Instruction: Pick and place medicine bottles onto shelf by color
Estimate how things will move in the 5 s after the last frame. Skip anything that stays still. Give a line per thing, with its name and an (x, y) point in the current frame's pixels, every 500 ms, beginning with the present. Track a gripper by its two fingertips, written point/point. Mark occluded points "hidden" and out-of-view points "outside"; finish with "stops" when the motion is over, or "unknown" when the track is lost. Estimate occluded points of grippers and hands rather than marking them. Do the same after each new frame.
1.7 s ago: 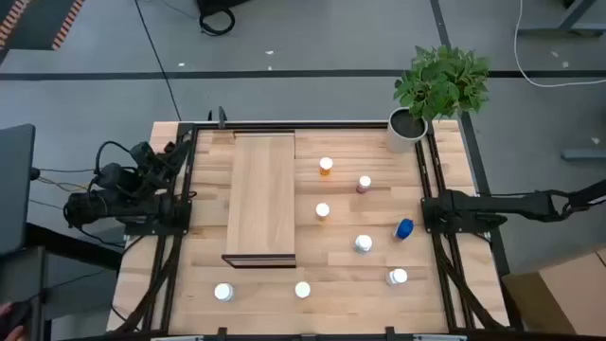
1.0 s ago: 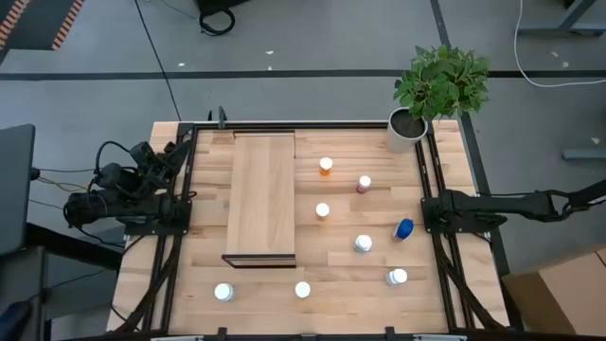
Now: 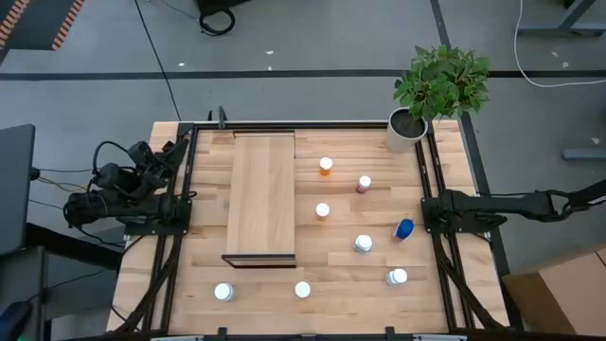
robot's left gripper: (190, 141)/(190, 142) (190, 141)/(189, 142) (190, 141)/(189, 142) (192, 135)/(189, 139) (229, 134)/(238, 147) (244, 140)/(255, 154) stops
robot's right gripper: outside (452, 126)/(452, 126) (395, 118)/(395, 118) (358, 160)/(359, 159) (352, 183)/(360, 174) (347, 189)/(355, 178) (330, 188)/(340, 178) (345, 185)/(358, 177) (356, 184)/(370, 176) (360, 190)/(374, 183) (358, 193)/(372, 186)

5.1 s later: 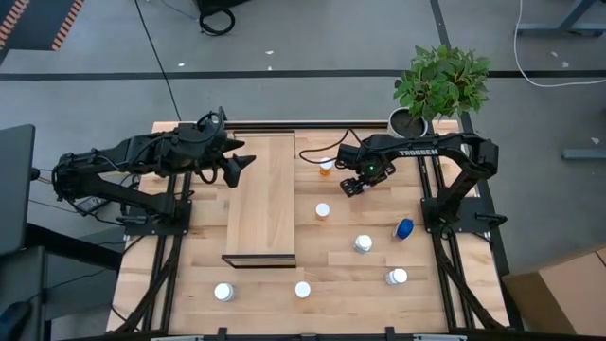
pink bottle with white cap: (364, 185) (364, 185) (364, 185) (363, 185) (361, 184) (356, 185) (345, 181) (324, 162) (301, 174) (281, 189) (285, 205)
robot's left gripper: (245, 144)/(256, 157) (244, 145)/(255, 158) (244, 145)/(255, 158) (244, 145)/(255, 158) (244, 145)/(255, 158) (244, 145)/(255, 158) (244, 145)/(255, 158) (243, 144)/(254, 156) (243, 143)/(254, 156) (232, 135)/(242, 149) (233, 139)/(242, 154)
robot's right gripper: (358, 193)/(371, 186) (356, 192)/(369, 186) (357, 192)/(368, 187) (358, 191)/(368, 186) (355, 188)/(365, 183) (355, 185)/(364, 181) (341, 181)/(350, 176) (325, 164)/(334, 160) (304, 178)/(311, 173) (285, 193)/(292, 186) (288, 209)/(295, 200)

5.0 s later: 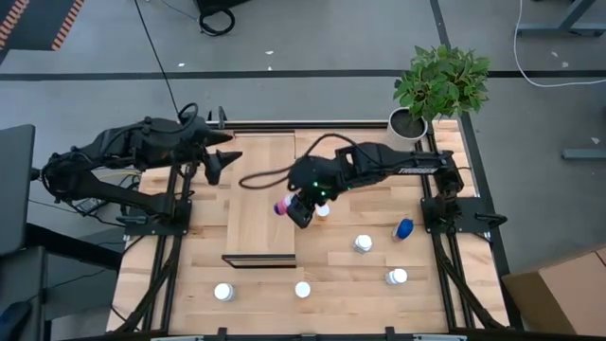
pink bottle with white cap: (285, 205) (288, 219) (285, 228) (279, 233) (281, 233) (282, 234) (280, 230) (276, 225) stops
robot's left gripper: (233, 139)/(242, 154) (237, 147)/(245, 160) (254, 175)/(261, 190) (250, 173)/(257, 188) (262, 176)/(267, 191) (274, 200)/(278, 215) (268, 202)/(273, 218) (279, 199)/(284, 214) (279, 200)/(284, 217) (271, 202)/(277, 218) (263, 205)/(268, 222)
robot's right gripper: (288, 209)/(295, 200) (293, 225)/(299, 214) (289, 230)/(295, 219) (284, 240)/(291, 228) (284, 239)/(291, 228) (286, 237)/(293, 226) (285, 236)/(292, 224) (279, 230)/(285, 218) stops

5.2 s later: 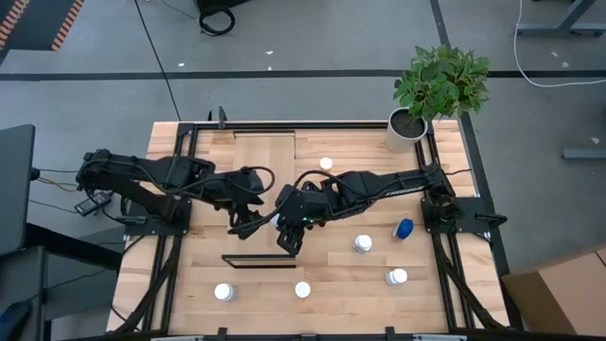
pink bottle with white cap: (277, 222) (280, 224) (281, 226) (280, 231) stops
robot's left gripper: (263, 204)/(268, 221) (267, 203)/(272, 220) (269, 203)/(274, 220) (256, 191)/(260, 207) (243, 173)/(248, 189) (245, 171)/(249, 187) (245, 172)/(249, 187) (245, 172)/(249, 187) (238, 174)/(243, 189) (223, 195)/(227, 210) (213, 220)/(216, 237)
robot's right gripper: (278, 228)/(284, 216) (278, 228)/(284, 216) (278, 228)/(284, 216) (280, 235)/(285, 221) (275, 240)/(280, 226) (276, 240)/(281, 227) (276, 239)/(281, 226) (277, 241)/(283, 226) (274, 242)/(282, 224) (288, 247)/(297, 228) (300, 249)/(310, 229)

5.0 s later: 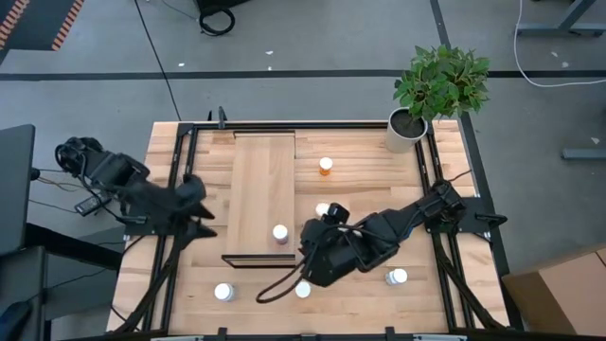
white medicine bottle: (224, 292) (224, 292) (224, 292) (224, 292) (224, 292) (224, 292) (224, 292) (224, 292) (223, 291) (220, 271) (243, 235)
robot's left gripper: (213, 220)/(216, 237) (207, 255)/(209, 275) (212, 274)/(215, 297) (214, 274)/(221, 300) (219, 283)/(223, 306) (219, 283)/(224, 305) (222, 280)/(227, 301) (222, 281)/(226, 299) (221, 288)/(223, 302) (217, 255)/(218, 271) (237, 225)/(235, 242)
robot's right gripper: (300, 249)/(310, 229) (319, 255)/(330, 235) (325, 266)/(337, 246) (328, 270)/(339, 250) (327, 270)/(339, 250) (328, 270)/(339, 250) (328, 270)/(339, 250) (327, 269)/(338, 249) (327, 269)/(338, 249) (324, 264)/(336, 244) (315, 234)/(332, 222)

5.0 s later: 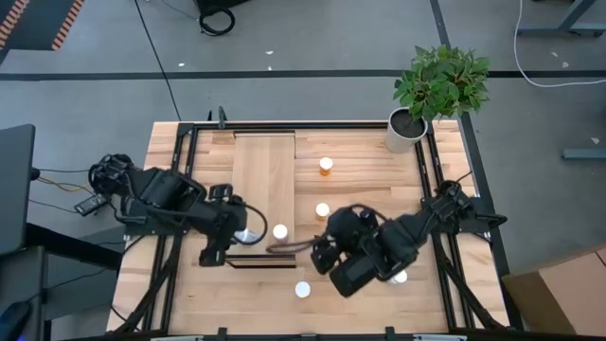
robot's left gripper: (237, 225)/(235, 242) (244, 221)/(242, 238) (232, 223)/(230, 239) (232, 223)/(230, 240) (234, 225)/(232, 242) (236, 226)/(234, 243) (238, 221)/(236, 246) (238, 212)/(237, 237) (246, 167)/(251, 190) (240, 139)/(245, 161) (228, 127)/(235, 148)
robot's right gripper: (315, 234)/(332, 222) (315, 219)/(332, 208) (316, 223)/(332, 210) (316, 222)/(332, 210) (316, 222)/(332, 209) (316, 222)/(332, 209) (315, 220)/(332, 208) (315, 219)/(331, 206) (313, 211)/(330, 202) (313, 198)/(329, 189) (317, 210)/(331, 201)

